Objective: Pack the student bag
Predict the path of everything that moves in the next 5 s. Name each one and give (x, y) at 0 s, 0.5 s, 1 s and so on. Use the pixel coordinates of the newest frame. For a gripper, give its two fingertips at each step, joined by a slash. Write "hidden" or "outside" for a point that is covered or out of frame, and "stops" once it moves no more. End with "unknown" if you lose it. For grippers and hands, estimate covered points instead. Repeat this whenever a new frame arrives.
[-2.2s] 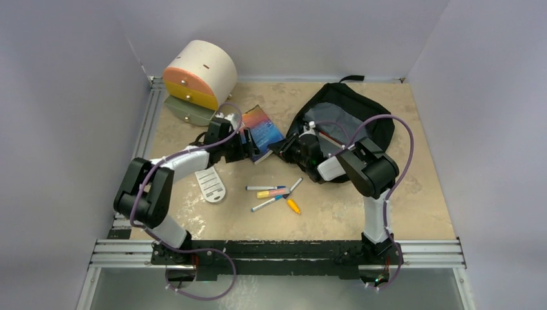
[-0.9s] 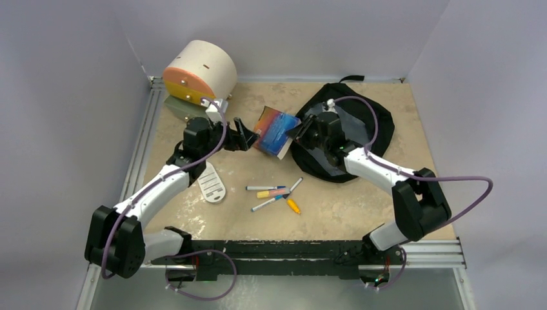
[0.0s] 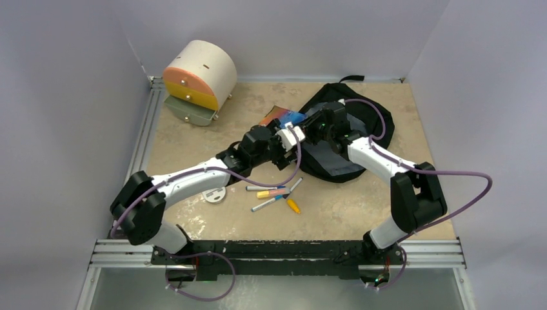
blue and orange paperback book: (281, 128) (281, 129) (280, 130) (269, 120) (261, 107) (269, 124) (277, 141) (280, 143) (288, 159) (311, 196) (312, 199)
white marker with light blue cap: (267, 203) (267, 203) (267, 203) (267, 203) (267, 203) (267, 203) (267, 203) (267, 203) (266, 204) (266, 206) (263, 218)
robot's left gripper: (281, 132)/(294, 153) (281, 131)/(288, 144) (282, 134)/(285, 140) (269, 134)/(273, 139) (249, 112)/(255, 117) (261, 125)/(265, 133) (268, 142)/(269, 150) (269, 141)/(270, 149) (270, 115)/(276, 140) (269, 119)/(276, 144) (261, 118)/(273, 139)
robot's right gripper: (292, 127)/(294, 131) (291, 127)/(294, 132) (291, 126)/(294, 130) (307, 100)/(314, 110) (304, 127)/(316, 115) (290, 133)/(301, 104) (283, 157)/(282, 127) (283, 161)/(279, 142) (282, 159)/(280, 142) (282, 140)/(282, 140) (285, 123)/(285, 123)

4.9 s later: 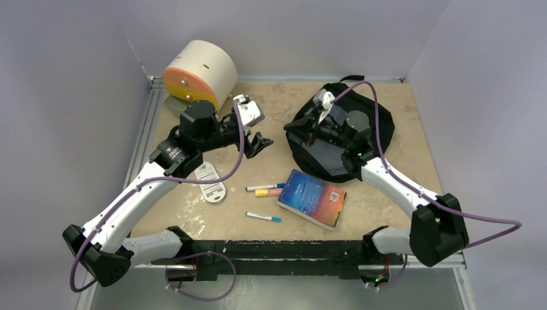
white marker with light blue cap: (263, 217) (261, 226) (259, 234) stops
robot's left gripper: (262, 119)/(273, 141) (258, 116)/(272, 135) (257, 119)/(271, 137) (257, 121)/(271, 138) (259, 121)/(273, 137) (260, 122)/(273, 138) (261, 123)/(274, 138) (263, 127)/(277, 138) (266, 132)/(281, 139) (265, 170)/(282, 166) (265, 196)/(280, 187)
robot's right gripper: (284, 126)/(284, 126) (282, 119)/(282, 119) (284, 119)/(284, 119) (284, 120)/(284, 120) (287, 123)/(287, 123) (285, 122)/(285, 122) (285, 122)/(285, 122) (299, 116)/(311, 119) (321, 130)/(334, 140) (329, 161)/(342, 178) (326, 166)/(340, 182)

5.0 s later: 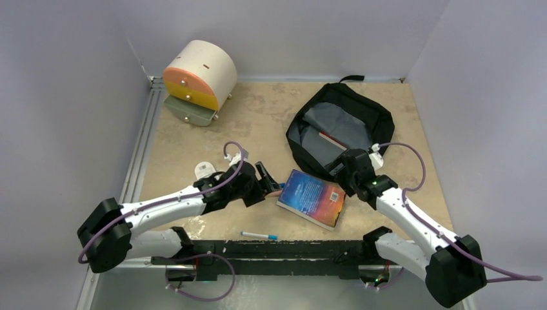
blue and orange paperback book: (312, 199) (312, 199) (312, 199) (312, 199) (312, 199) (316, 194) (318, 172) (299, 138) (283, 142) (283, 152) (296, 137)
robot's left gripper: (265, 196)/(280, 187) (271, 199)/(286, 190) (271, 205)/(287, 196) (281, 207)/(295, 198) (286, 205)/(296, 198) (292, 194)/(298, 192) (303, 170)/(308, 172) (283, 128)/(287, 133) (266, 132)/(269, 141) (267, 143)/(269, 152) (261, 115)/(273, 134)
robot's right gripper: (326, 166)/(340, 182) (327, 176)/(342, 193) (320, 176)/(333, 192) (319, 175)/(332, 191) (319, 175)/(331, 191) (324, 166)/(337, 180) (340, 135)/(356, 146) (330, 128)/(349, 128) (299, 149)/(314, 124) (283, 172)/(283, 149) (284, 146)/(286, 139)

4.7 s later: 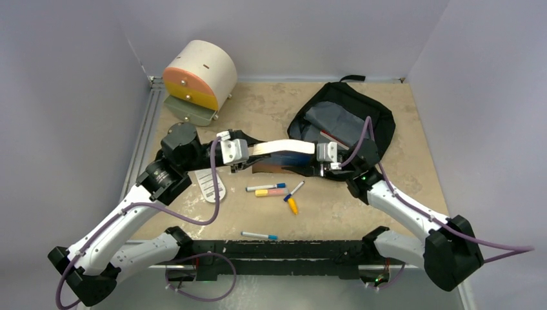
blue and orange paperback book: (283, 156) (302, 128) (308, 112) (297, 114) (297, 117) (298, 119) (297, 120) (293, 123) (278, 132) (263, 142) (249, 150)
robot's left gripper: (269, 144)/(271, 153) (249, 103)/(267, 115) (260, 114)/(275, 103) (276, 124)/(289, 107) (279, 124)/(291, 106) (279, 129)/(290, 113) (280, 128)/(287, 118) (281, 127)/(284, 123) (274, 126)/(279, 124) (244, 148)/(250, 146) (241, 150)/(248, 148)
robot's right gripper: (281, 168)/(281, 154) (292, 137)/(296, 132) (309, 120)/(315, 116) (299, 121)/(305, 117) (294, 124)/(300, 120) (296, 120)/(300, 116) (296, 121)/(300, 117) (293, 124)/(297, 120) (281, 148)/(300, 131) (307, 103)/(330, 99) (305, 134)/(322, 122)

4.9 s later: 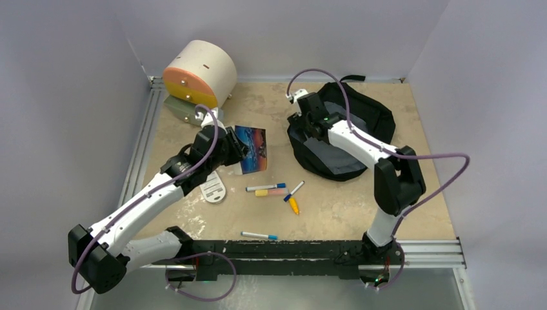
blue and orange paperback book: (250, 150) (249, 152) (249, 154) (249, 155) (250, 156) (251, 156) (251, 156) (254, 150) (259, 140) (275, 125) (283, 122)
black backpack with gray lining: (341, 130) (333, 125) (325, 120) (321, 117) (321, 117) (322, 118) (324, 119) (327, 120) (330, 121) (317, 117) (313, 119)
red book: hidden hidden (310, 125) (310, 125) (310, 125) (312, 126) (315, 127) (319, 127) (322, 127) (310, 119) (309, 120)
robot's left gripper: (242, 149)/(248, 147) (240, 152)/(246, 150) (239, 153)/(245, 151) (239, 154)/(246, 152) (242, 156)/(248, 154) (243, 156)/(249, 154) (243, 156)/(249, 154) (243, 155)/(249, 153) (248, 146)/(254, 144) (267, 124)/(272, 122) (273, 122)/(277, 118)
robot's right gripper: (304, 133)/(322, 122) (316, 126)/(324, 120) (302, 96)/(303, 96) (303, 109)/(318, 103) (301, 113)/(317, 107) (303, 109)/(320, 103) (309, 103)/(326, 97) (323, 118)/(339, 111) (329, 114)/(329, 114) (315, 97)/(315, 97) (314, 99)/(314, 99)

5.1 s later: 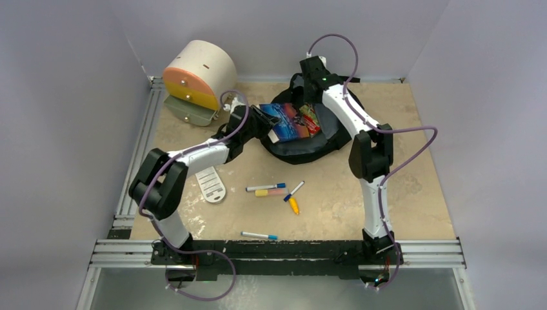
blue and orange paperback book: (285, 122) (290, 116) (299, 111) (308, 110) (308, 114) (308, 118) (305, 119) (312, 118) hidden hidden hidden
red book: (309, 120) (309, 121) (307, 123) (303, 127) (301, 126) (299, 125) (299, 126) (305, 126) stops
robot's left gripper: (277, 123)/(280, 119) (285, 114)/(287, 109) (294, 113)/(296, 108) (310, 110)/(312, 106) (307, 116)/(315, 107) (289, 106)/(303, 99) (251, 133)/(270, 131) (238, 140)/(258, 139) (242, 143)/(262, 142) stops
robot's right gripper: (313, 100)/(313, 100) (315, 99)/(315, 99) (311, 99)/(311, 99) (309, 99)/(309, 99) (311, 100)/(311, 100) (314, 99)/(316, 99) (310, 99)/(324, 101) (337, 98)/(350, 106) (334, 89)/(346, 94) (330, 111)/(343, 117) (330, 114)/(339, 118)

